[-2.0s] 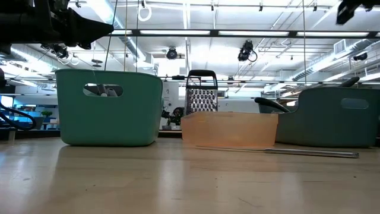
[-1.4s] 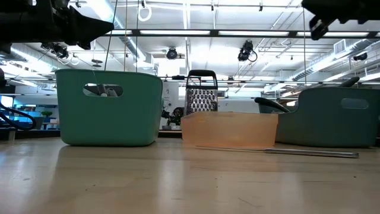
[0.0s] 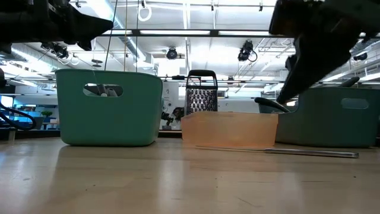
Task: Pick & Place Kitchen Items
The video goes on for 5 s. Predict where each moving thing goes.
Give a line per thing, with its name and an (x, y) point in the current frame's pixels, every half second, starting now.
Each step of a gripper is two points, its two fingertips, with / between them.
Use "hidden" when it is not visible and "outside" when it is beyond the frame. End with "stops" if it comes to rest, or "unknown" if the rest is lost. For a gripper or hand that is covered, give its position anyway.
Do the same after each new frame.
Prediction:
silver serrated knife: (280, 151) (280, 151) (282, 151) (285, 153) (288, 154) (290, 156) (291, 158) (291, 159) (288, 159) stops
robot's left gripper: (113, 24)/(112, 24) (113, 25)/(112, 24) (113, 24)/(112, 24) (113, 24)/(112, 24) (113, 24)/(112, 24) (108, 9)/(108, 9) outside (183, 4)/(183, 3) (185, 11)/(185, 10) (177, 68)/(177, 67) (180, 61)/(180, 61)
robot's right gripper: (284, 97)/(280, 101) (294, 140)/(290, 139) (288, 147)/(285, 145) (294, 149)/(289, 148) (311, 153)/(303, 152) (337, 160)/(324, 160) (346, 163)/(328, 161) (348, 163)/(327, 160) (337, 158)/(317, 154) (309, 147)/(294, 145) (304, 114)/(288, 115)

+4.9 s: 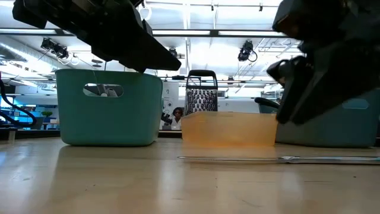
robot's left gripper: (178, 66)/(177, 66) (179, 4)/(179, 4) outside (215, 94)/(216, 94) (212, 108)/(212, 108) (213, 111)/(213, 111) (205, 122)/(205, 122) (190, 150)/(190, 150) (194, 157)/(194, 157) (186, 164)/(186, 164) (187, 166)/(187, 166)
robot's right gripper: (296, 123)/(281, 122) (351, 107)/(324, 109) outside/(369, 116) outside outside/(356, 138) outside/(357, 164) outside/(363, 170) outside/(358, 169) outside/(359, 170) outside/(363, 170) outside/(369, 175)

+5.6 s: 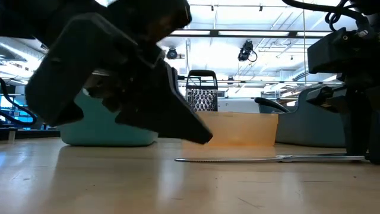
silver serrated knife: (284, 158) (286, 153) (288, 124) (274, 42) (266, 0) (250, 0) (258, 2) (259, 14) (249, 42) (238, 79) (226, 112)
robot's left gripper: (208, 138)/(208, 140) outside outside outside (110, 21)/(110, 21) (109, 21)/(108, 20) (111, 24)/(111, 24) stops
robot's right gripper: outside/(369, 170) outside/(376, 157) outside/(367, 134) (356, 56)/(341, 62) (288, 1)/(283, 7) (256, 2)/(254, 7) (272, 12)/(270, 16) (278, 39)/(276, 43) (268, 59)/(269, 61) (266, 89)/(268, 90) (253, 105)/(255, 105)

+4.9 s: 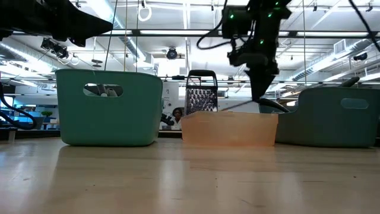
robot's left gripper: (112, 26)/(112, 25) (112, 26)/(112, 25) (112, 26)/(111, 25) (112, 26)/(112, 25) (112, 25)/(112, 24) (118, 9)/(118, 9) (101, 8)/(101, 8) (93, 12)/(93, 12) (98, 30)/(98, 30) (97, 34)/(97, 34) (97, 49)/(97, 49)
robot's right gripper: (255, 99)/(257, 99) (243, 118)/(246, 117) (242, 127)/(245, 127) (245, 135)/(248, 135) (245, 131)/(249, 130) (233, 37)/(231, 41) outside (320, 4)/(320, 4) (305, 23)/(305, 23) (301, 32)/(301, 33) (299, 38)/(299, 38)

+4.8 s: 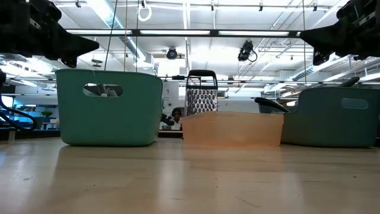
robot's right gripper: (301, 35)/(300, 36) (296, 46)/(296, 46) (297, 39)/(297, 39) (293, 43)/(293, 44) stops

